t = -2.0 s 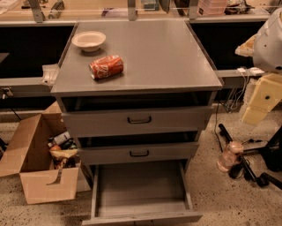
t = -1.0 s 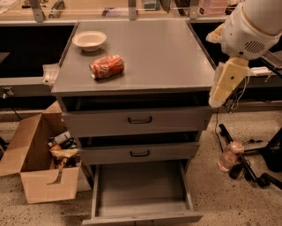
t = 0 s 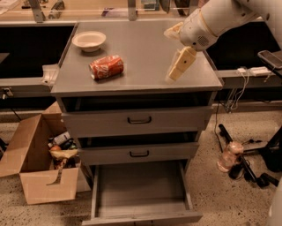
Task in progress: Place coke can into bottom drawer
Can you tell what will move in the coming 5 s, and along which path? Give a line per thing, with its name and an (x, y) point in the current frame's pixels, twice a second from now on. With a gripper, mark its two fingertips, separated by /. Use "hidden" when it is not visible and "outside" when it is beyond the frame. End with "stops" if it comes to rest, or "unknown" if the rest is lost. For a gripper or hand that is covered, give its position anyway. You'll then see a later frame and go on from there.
red coke can: (107, 67) (107, 67) (107, 67) (107, 67) (107, 67) (107, 67) (107, 67) (104, 64) (103, 55) (103, 49) (102, 54)
robot gripper with yellow fingers: (169, 82)/(164, 34) (163, 78)/(158, 32) (145, 72)/(142, 30) (128, 71)/(128, 32) (118, 76)/(123, 38) (113, 81)/(119, 47) (110, 79)/(116, 52) (108, 73)/(112, 52) (107, 64)/(111, 44) (108, 60)/(114, 37) (108, 64)/(113, 41)

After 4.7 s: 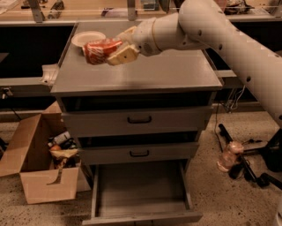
red coke can: (104, 51) (101, 55) (100, 65) (102, 92) (104, 104) (107, 114) (113, 136) (116, 152) (119, 162) (123, 172) (127, 177)
robot gripper with yellow fingers: (109, 62)/(115, 39) (107, 65)/(113, 42) (107, 76)/(111, 51) (109, 103)/(116, 75) (110, 115)/(118, 87) (112, 126)/(119, 99) (117, 147)/(124, 123) (119, 162)/(127, 138) (123, 173)/(130, 150) (126, 182)/(133, 160) (129, 186)/(137, 166)

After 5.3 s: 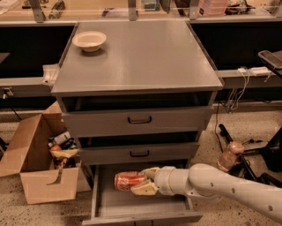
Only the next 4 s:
red coke can: (131, 181) (131, 185) (131, 189) (121, 197) (114, 199) (114, 198) (113, 197) (117, 196) (123, 194)
robot gripper with yellow fingers: (132, 190)/(141, 173) (132, 194)/(141, 177) (132, 197)/(141, 182) (122, 203)/(131, 189) (115, 205)/(125, 192) (114, 204)/(124, 193) (113, 202)/(123, 192) (113, 202)/(124, 191) (111, 204)/(123, 189)

